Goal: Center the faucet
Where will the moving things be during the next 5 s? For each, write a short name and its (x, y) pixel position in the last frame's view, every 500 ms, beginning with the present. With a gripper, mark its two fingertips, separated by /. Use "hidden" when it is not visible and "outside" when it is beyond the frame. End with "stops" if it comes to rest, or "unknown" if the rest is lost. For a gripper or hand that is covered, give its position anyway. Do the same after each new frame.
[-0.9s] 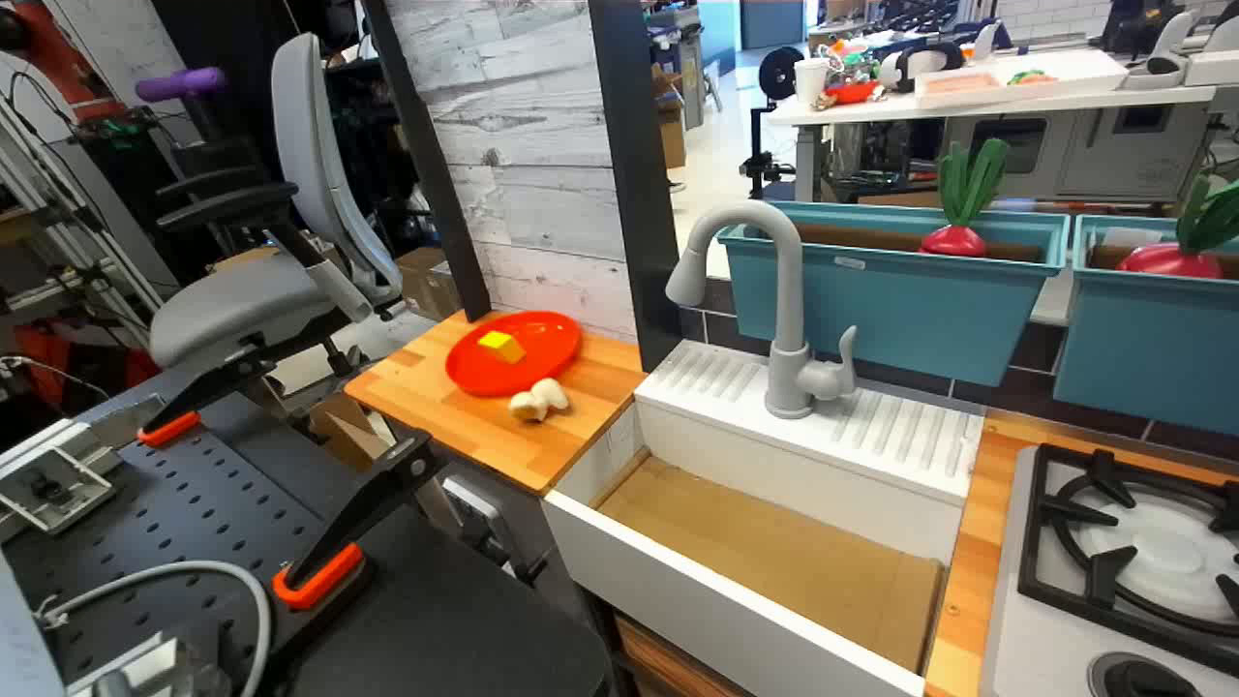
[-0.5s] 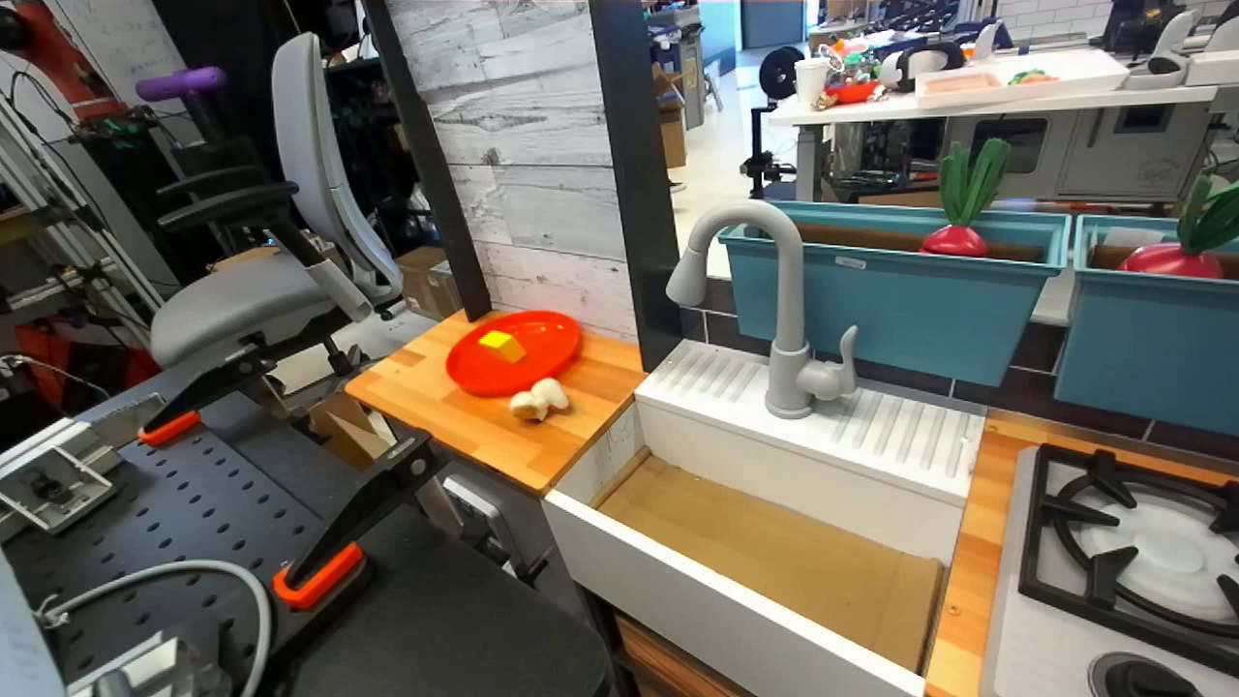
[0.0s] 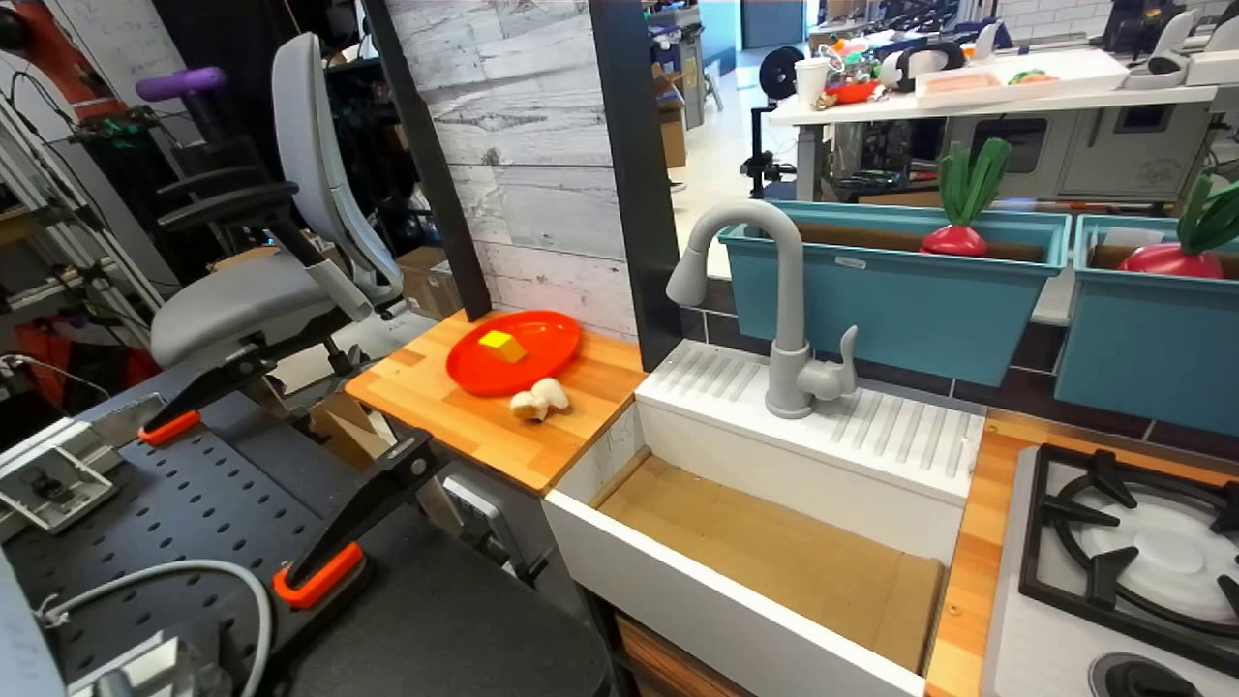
gripper: outside (464, 12)/(456, 24) (590, 134)/(588, 101) (678, 194)/(684, 146) (700, 244)/(709, 194) (707, 253)/(711, 227) (711, 251)/(711, 239) (717, 266)/(708, 255) (745, 279)/(726, 272) (768, 283)/(741, 279) (833, 285)/(742, 277)

